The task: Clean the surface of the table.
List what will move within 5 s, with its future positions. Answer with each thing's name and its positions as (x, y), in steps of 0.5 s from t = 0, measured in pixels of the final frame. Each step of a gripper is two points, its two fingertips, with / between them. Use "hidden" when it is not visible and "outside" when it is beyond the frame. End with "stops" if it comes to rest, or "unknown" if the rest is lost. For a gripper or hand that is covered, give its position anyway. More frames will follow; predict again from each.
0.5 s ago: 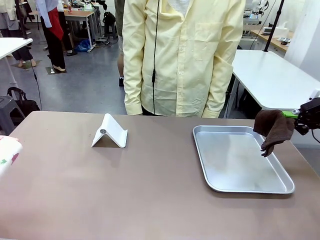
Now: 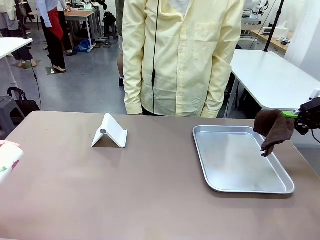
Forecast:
pink lint roller with black handle: (5, 160) (10, 156) (15, 152) (37, 138) (84, 111) (106, 104) (109, 111) (112, 117) (113, 120) (114, 122) (116, 124)
brown cloth: (274, 128) (263, 124) (253, 119) (231, 119) (189, 127) (173, 134) (173, 140) (173, 146) (172, 149) (170, 152) (170, 152)
robot's left gripper: outside outside outside outside (64, 73)/(60, 79) (94, 88)/(90, 92) (100, 94)/(96, 97) (99, 94)/(94, 97) (101, 98)/(96, 100) (106, 100)/(101, 102) (108, 102)/(103, 104)
robot's right gripper: (281, 116)/(282, 115) (281, 116)/(282, 115) (279, 116)/(280, 114) (227, 99)/(228, 98) (183, 108)/(183, 107) (172, 130)/(171, 128) (172, 132)/(171, 131) (172, 132)/(172, 131) (173, 137)/(172, 136) (173, 142)/(172, 141) (172, 141)/(172, 140)

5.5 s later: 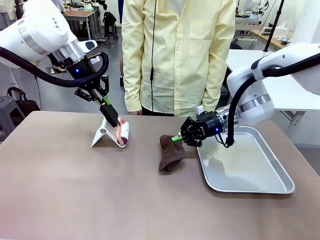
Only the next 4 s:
robot's left gripper: (108, 104)/(104, 106) (112, 102)/(99, 107) (112, 101)/(97, 107) (107, 90)/(86, 100) (103, 87)/(82, 97) (94, 80)/(74, 93) (72, 79)/(58, 97) (82, 97)/(74, 117) (87, 97)/(78, 116)
robot's right gripper: (173, 142)/(173, 141) (176, 146)/(171, 136) (177, 147)/(172, 135) (180, 150)/(173, 131) (179, 150)/(170, 133) (193, 139)/(174, 128) (203, 136)/(182, 123) (234, 143)/(222, 122) (273, 137)/(277, 112)

